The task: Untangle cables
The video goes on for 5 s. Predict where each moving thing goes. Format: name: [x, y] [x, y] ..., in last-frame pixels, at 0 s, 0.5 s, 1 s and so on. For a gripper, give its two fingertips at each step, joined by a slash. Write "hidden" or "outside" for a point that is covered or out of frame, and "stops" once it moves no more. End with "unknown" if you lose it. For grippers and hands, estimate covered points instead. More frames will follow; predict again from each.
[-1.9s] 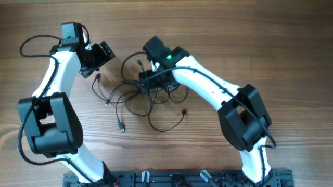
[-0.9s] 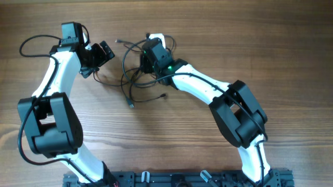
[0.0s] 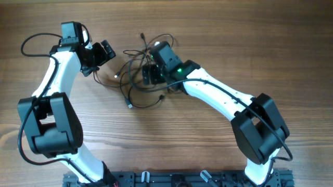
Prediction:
long black cable: [157, 83] [160, 83] [160, 81] [160, 79] [160, 79] [161, 81] [162, 82] [162, 83] [164, 82] [165, 82] [168, 82]
robot's left gripper: [96, 66]/[114, 53] [96, 66]/[115, 53] [96, 66]/[115, 53] [97, 65]/[114, 54] [91, 65]/[112, 54] [92, 63]/[112, 53] [106, 59]/[123, 54] [114, 65]/[129, 61] [124, 71]/[141, 67] [121, 75]/[135, 72] [129, 78]/[134, 77]
robot's right gripper: [145, 74]/[168, 70] [161, 46]/[185, 41] [137, 65]/[145, 66] [128, 72]/[135, 71] [117, 69]/[124, 70] [121, 80]/[129, 82] [118, 77]/[130, 79] [139, 47]/[143, 46] [155, 63]/[156, 64] [155, 62]/[156, 64] [158, 62]/[158, 62]

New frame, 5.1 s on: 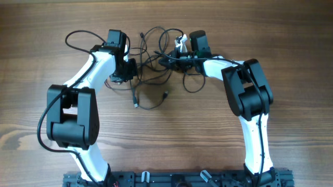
thick black USB cable: [130, 81] [133, 52] [117, 69] [122, 82] [127, 88] [129, 89] [132, 89] [136, 89] [140, 90] stops
thin black cable: [146, 58] [148, 58] [146, 66] [146, 68] stops
robot's left gripper: [131, 76]/[132, 76] [118, 17]/[118, 17] outside [60, 57]/[60, 57] [123, 82]/[123, 82] [139, 89]/[139, 89] [135, 95]/[150, 95] [143, 98]/[143, 98] [162, 99]/[162, 99] [161, 98]/[165, 100] [159, 100]/[164, 103]

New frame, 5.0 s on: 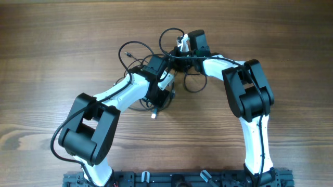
thick black USB cable: [142, 91] [142, 91] [142, 91] [136, 90] [131, 88] [126, 87] [126, 91] [125, 94] [124, 96] stops
robot's left gripper: [159, 100]/[164, 103] [157, 102]/[162, 105] [156, 104]/[161, 106] [161, 107]/[162, 108] [142, 103]/[142, 103] [76, 47]/[76, 47] [92, 82]/[92, 82] [129, 108]/[130, 108] [129, 113]/[142, 115] [131, 113]/[144, 115] [138, 113]/[138, 113]

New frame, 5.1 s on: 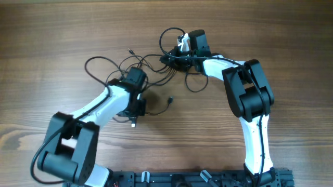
thick black USB cable: [122, 95] [111, 89] [99, 83] [101, 84] [103, 83] [102, 83] [93, 83] [67, 82] [60, 74] [61, 70] [61, 70]
robot's left gripper: [134, 113]/[134, 113] [82, 77]/[82, 77] [81, 76]/[81, 76] [124, 89]/[128, 89] [120, 82]/[132, 79] [125, 83]/[129, 83] [115, 87]/[115, 87] [78, 71]/[78, 71] [76, 58]/[77, 57] [57, 55]/[76, 40] [46, 73]/[48, 72]

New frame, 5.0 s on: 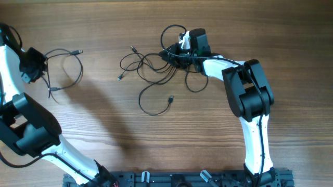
robot's left gripper: [46, 73]/[48, 72] [62, 76]/[62, 76] [63, 88]/[65, 84] [45, 85]/[51, 74] [31, 63]/[42, 43] [101, 70]/[117, 57] [103, 65]/[120, 52] [101, 64]/[120, 50] stops
robot's right gripper: [160, 56]/[163, 58] [160, 55]/[163, 58] [160, 56]/[163, 58] [160, 56]/[163, 58] [160, 55]/[163, 58] [158, 58]/[161, 62] [167, 55]/[175, 58] [142, 68]/[151, 67] [137, 80]/[146, 77] [137, 80]/[146, 77] [133, 70]/[134, 70]

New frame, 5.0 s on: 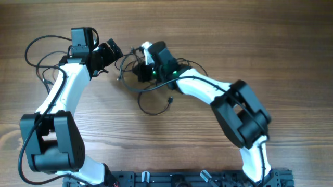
thin black cable: [142, 63] [134, 60] [134, 71] [137, 91] [137, 91] [137, 91] [137, 91] [137, 91] [124, 79] [90, 50] [62, 27]
robot's left gripper: [101, 63]/[120, 50] [107, 58]/[113, 54] [110, 56]/[110, 56] [107, 59]/[114, 54] [106, 60]/[116, 52] [125, 69]/[140, 61] [129, 103]/[151, 94] [143, 106]/[156, 96] [146, 101]/[147, 101] [122, 36]/[122, 36] [59, 25]/[59, 25]
robot's right gripper: [133, 70]/[134, 70] [125, 35]/[125, 35] [127, 19]/[127, 19] [175, 46]/[175, 46] [176, 61]/[176, 61] [176, 63]/[176, 63] stops

